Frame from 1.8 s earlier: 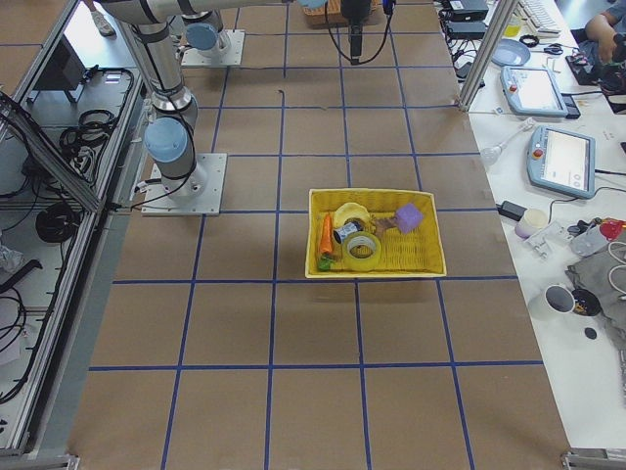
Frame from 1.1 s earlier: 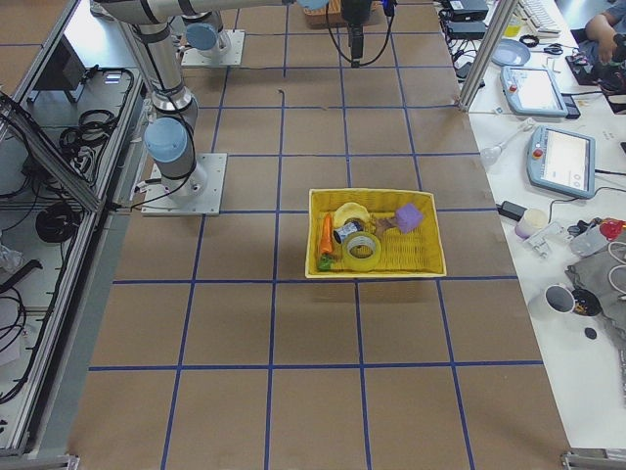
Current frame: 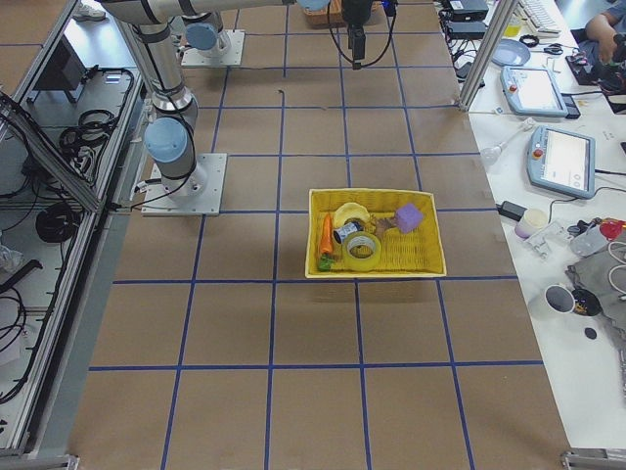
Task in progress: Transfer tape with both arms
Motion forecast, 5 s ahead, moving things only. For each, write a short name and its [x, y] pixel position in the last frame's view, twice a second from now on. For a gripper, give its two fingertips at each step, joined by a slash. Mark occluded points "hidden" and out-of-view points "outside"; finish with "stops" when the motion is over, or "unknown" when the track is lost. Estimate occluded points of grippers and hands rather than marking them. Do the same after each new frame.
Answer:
yellow tape roll: [361, 251] [361, 251] [361, 251] [361, 251] [361, 251] [361, 251] [361, 250] [365, 242] [369, 236] [388, 174] [383, 113]
robot's right gripper: [353, 49]/[357, 68] [353, 50]/[357, 69] [361, 66]/[368, 85] [371, 133]/[385, 155] [367, 209]/[389, 229] [360, 238]/[384, 253] [365, 249]/[384, 261] [372, 255]/[377, 259] [382, 238]/[387, 242] [400, 174]/[405, 178] [392, 119]/[394, 123]

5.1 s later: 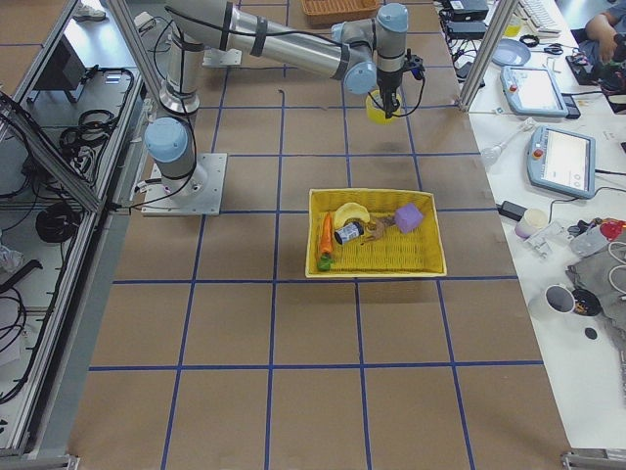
yellow tape roll: [382, 107] [361, 105] [340, 103] [323, 102] stops
robot's left gripper: outside outside outside outside outside outside [347, 36]/[349, 49] [335, 74]/[336, 87] [331, 80]/[330, 93] [327, 84]/[327, 97] [325, 92]/[324, 96]
robot's right gripper: [389, 115]/[391, 119] [360, 97]/[361, 101] [335, 98]/[336, 102] [326, 102]/[328, 107] [345, 80]/[349, 96] [360, 66]/[364, 84] [357, 61]/[361, 80] [363, 60]/[367, 79] stops

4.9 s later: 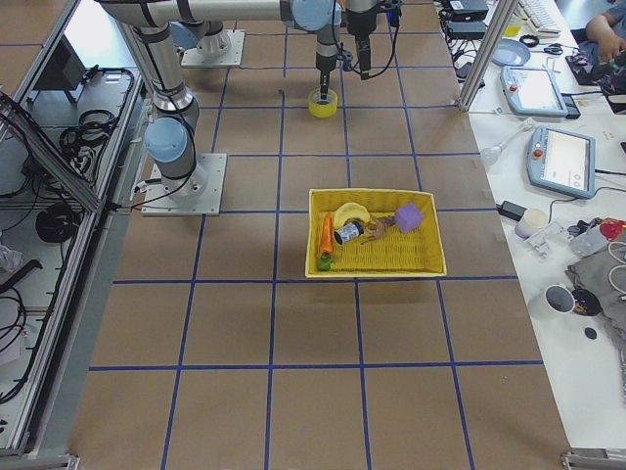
yellow tape roll: [323, 102] [330, 83] [336, 52] [341, 7] stops
robot's left gripper: [324, 92]/[324, 98] [330, 78]/[330, 82] [342, 27]/[342, 30] outside outside outside outside outside outside outside outside

